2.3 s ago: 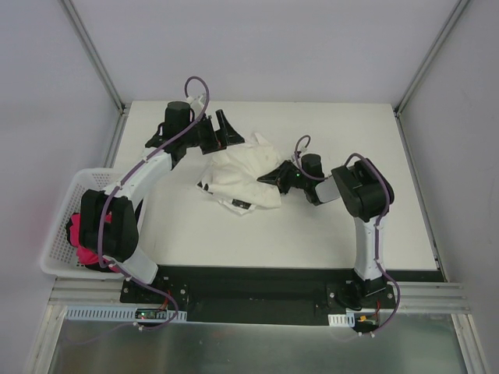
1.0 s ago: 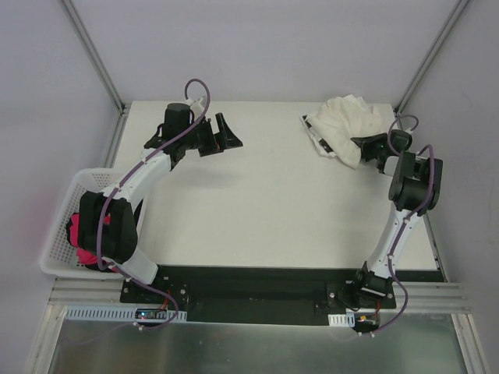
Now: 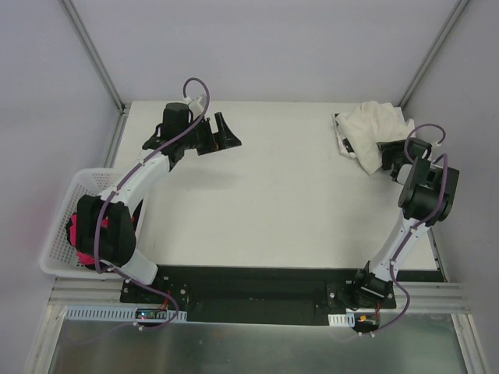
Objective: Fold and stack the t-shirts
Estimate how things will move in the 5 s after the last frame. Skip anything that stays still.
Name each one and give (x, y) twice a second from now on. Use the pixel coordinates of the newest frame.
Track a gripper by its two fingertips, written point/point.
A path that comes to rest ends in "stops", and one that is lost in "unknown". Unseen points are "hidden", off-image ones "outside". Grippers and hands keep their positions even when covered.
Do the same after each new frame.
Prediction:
white t-shirt with black print: (373, 135) (373, 135) (373, 135) (373, 135) (372, 136) (372, 137) (368, 142) (337, 157) (287, 181) (272, 191) (272, 191)
robot's left gripper: (222, 147)/(241, 142) (221, 145)/(240, 141) (228, 144)/(245, 138) (234, 142)/(250, 138) (229, 140)/(247, 142) (214, 144)/(235, 150) (205, 141)/(229, 148) (203, 140)/(227, 147) (204, 143)/(228, 149) (206, 160)/(228, 160) (203, 189)/(223, 185)
robot's right gripper: (380, 144)/(381, 155) (400, 143)/(403, 155) (374, 125)/(378, 135) (387, 102)/(391, 110) (385, 122)/(385, 122) (381, 120)/(384, 131) (380, 126)/(382, 138) (335, 140)/(341, 152) (278, 167)/(287, 177) (289, 158)/(297, 169) (290, 143)/(297, 154)

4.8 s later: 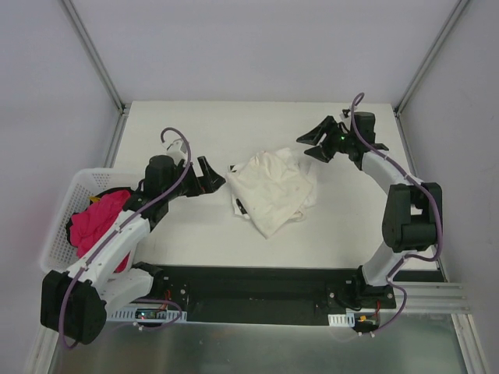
robot's left gripper: (203, 182)/(224, 179) (206, 197)/(225, 192) (217, 194)/(234, 190) (227, 185)/(243, 181) (237, 191)/(253, 188) (242, 190)/(254, 188) (248, 189)/(252, 188) (244, 190)/(259, 186) (244, 186)/(261, 183) (253, 182)/(271, 180) (255, 186)/(272, 183)
robot's right gripper: (297, 141)/(305, 152) (282, 150)/(289, 160) (280, 152)/(287, 163) (281, 162)/(287, 172) (281, 162)/(287, 172) (281, 164)/(285, 171) stops

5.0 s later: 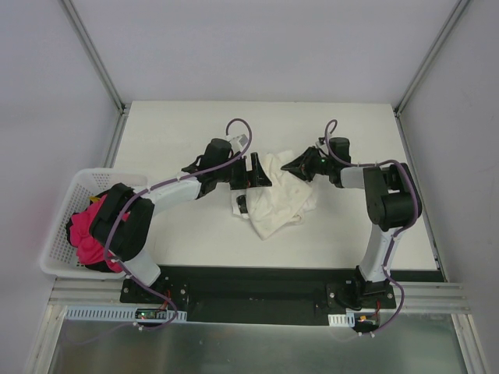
robot's left gripper: (255, 186)/(272, 183) (260, 191)/(264, 190) (258, 195)/(262, 195) (257, 196)/(261, 195) (253, 193)/(257, 193) (247, 178)/(253, 178) (248, 174)/(254, 174) (250, 172)/(255, 172) (250, 172)/(255, 172) (249, 176)/(253, 176) (246, 177)/(251, 177)
robot's right gripper: (282, 168)/(283, 170) (279, 164)/(282, 171) (272, 169)/(275, 175) (273, 172)/(273, 172) (272, 170)/(272, 170) (271, 166)/(271, 166) (268, 167)/(268, 167) (280, 164)/(281, 172) (288, 158)/(290, 167) (273, 159)/(276, 172) (271, 160)/(274, 173)

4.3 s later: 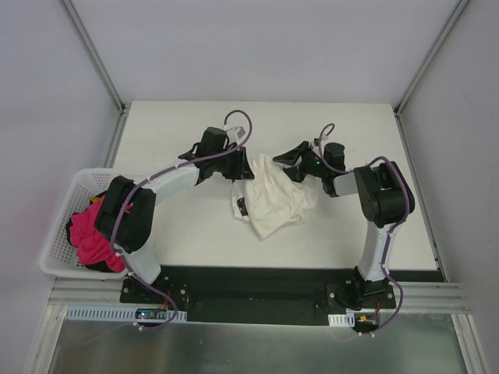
robot's left gripper: (250, 175)/(254, 176) (246, 177)/(252, 177) (246, 178)/(251, 179) (246, 180)/(251, 181) (246, 181)/(251, 181) (249, 183)/(250, 183) (245, 181)/(246, 181) (246, 174)/(247, 174) (246, 174)/(246, 174) (246, 167)/(247, 167) (253, 145)/(254, 146)
robot's right gripper: (274, 159)/(277, 171) (272, 160)/(274, 173) (265, 167)/(270, 179) (265, 178)/(266, 180) (267, 178)/(267, 178) (268, 177)/(268, 177) (269, 176)/(269, 177) (270, 172)/(270, 172) (273, 173)/(273, 173) (273, 172)/(273, 172) (273, 162)/(273, 162)

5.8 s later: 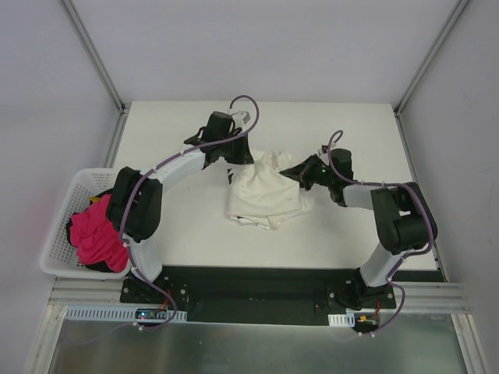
robot's left gripper: (252, 161)/(253, 161) (250, 163)/(251, 163) (248, 165)/(249, 166) (248, 167)/(249, 167) (243, 170)/(244, 170) (243, 170)/(243, 170) (234, 170)/(249, 172) (226, 168)/(249, 171) (222, 134)/(246, 136) (235, 180)/(255, 177) (236, 192)/(255, 189)
robot's right gripper: (280, 174)/(280, 174) (281, 172)/(284, 181) (312, 146)/(312, 147) (270, 163)/(270, 163) (281, 166)/(281, 166) (293, 160)/(293, 160) (258, 166)/(258, 167) (256, 181)/(257, 182) (257, 181)/(258, 181) (259, 180)/(260, 181) (261, 179)/(262, 180)

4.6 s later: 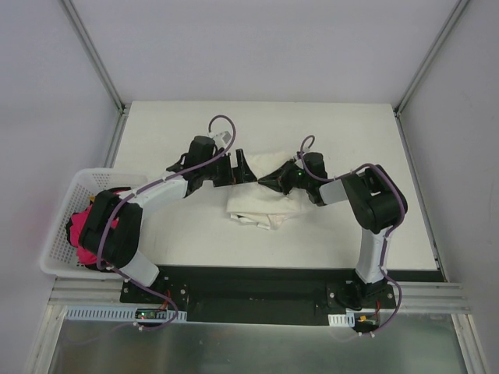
white t-shirt with black print: (268, 190) (271, 189) (274, 189) (275, 189) (274, 189) (280, 187) (313, 186) (350, 195) (383, 206) (391, 210) (391, 210)
robot's left gripper: (237, 181)/(257, 179) (235, 195)/(254, 192) (234, 206)/(252, 202) (225, 200)/(245, 198) (206, 178)/(228, 179) (199, 178)/(222, 178) (194, 179)/(219, 178) (195, 179)/(220, 179) (198, 177)/(223, 177) (201, 178)/(226, 179) (211, 177)/(235, 177)
robot's right gripper: (260, 180)/(260, 181) (264, 178)/(264, 179) (274, 171)/(275, 175) (281, 141)/(284, 148) (219, 194)/(225, 199) (215, 200)/(220, 206) (251, 181)/(255, 188) (298, 173)/(300, 182) (330, 183)/(331, 193) (338, 187)/(339, 197) (305, 180)/(310, 189)

